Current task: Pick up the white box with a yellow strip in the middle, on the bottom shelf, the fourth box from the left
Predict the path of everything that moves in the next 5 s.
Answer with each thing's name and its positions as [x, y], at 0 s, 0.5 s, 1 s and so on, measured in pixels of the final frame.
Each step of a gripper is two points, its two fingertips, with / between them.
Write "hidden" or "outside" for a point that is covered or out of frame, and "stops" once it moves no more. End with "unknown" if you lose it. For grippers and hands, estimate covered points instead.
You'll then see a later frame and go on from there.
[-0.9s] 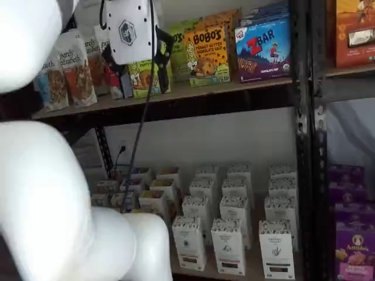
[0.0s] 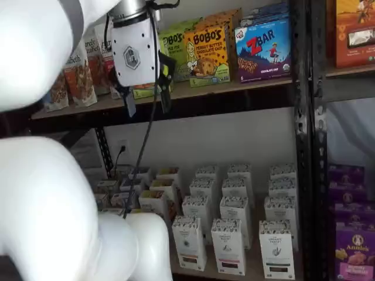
gripper: [133, 109]/[166, 106] [138, 138]/[169, 137] [141, 158]/[170, 157] [139, 174]/[166, 174] [135, 192]/[161, 193] [136, 207]/[161, 207] [134, 218]/[158, 220] [138, 225]/[161, 226] [149, 227]/[171, 227] [155, 230]/[176, 231] [159, 232]/[179, 233]

